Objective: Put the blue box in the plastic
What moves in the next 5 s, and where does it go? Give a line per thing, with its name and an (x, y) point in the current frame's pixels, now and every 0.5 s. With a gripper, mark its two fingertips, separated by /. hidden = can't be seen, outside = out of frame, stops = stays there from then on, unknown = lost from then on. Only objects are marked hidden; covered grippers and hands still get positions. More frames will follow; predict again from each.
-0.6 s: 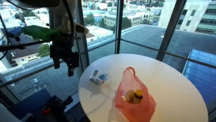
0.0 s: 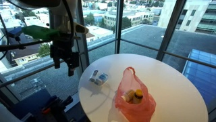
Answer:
gripper: (70, 76)/(58, 69) (77, 70)/(65, 64) (87, 63)/(77, 59) (95, 66)/(86, 62) (101, 69)/(93, 64) (106, 69)/(99, 64) (106, 69)/(98, 64) (109, 74)/(102, 69) (109, 78)/(102, 73) (107, 79)/(101, 73) (106, 82)/(100, 76)

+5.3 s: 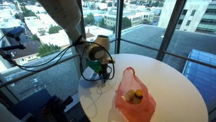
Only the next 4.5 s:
blue and white box: (101, 79) (103, 74) (106, 72) (113, 77) (120, 86) (126, 92) (132, 101) (134, 108) stops
gripper: (105, 82)/(100, 78) (105, 75)/(101, 72) (110, 74)/(105, 69) (116, 81)/(112, 74) (122, 91)/(118, 83) (129, 98)/(126, 89) (137, 104)/(132, 92) (133, 100)/(128, 86) (119, 86)/(113, 75) (112, 78)/(104, 70)

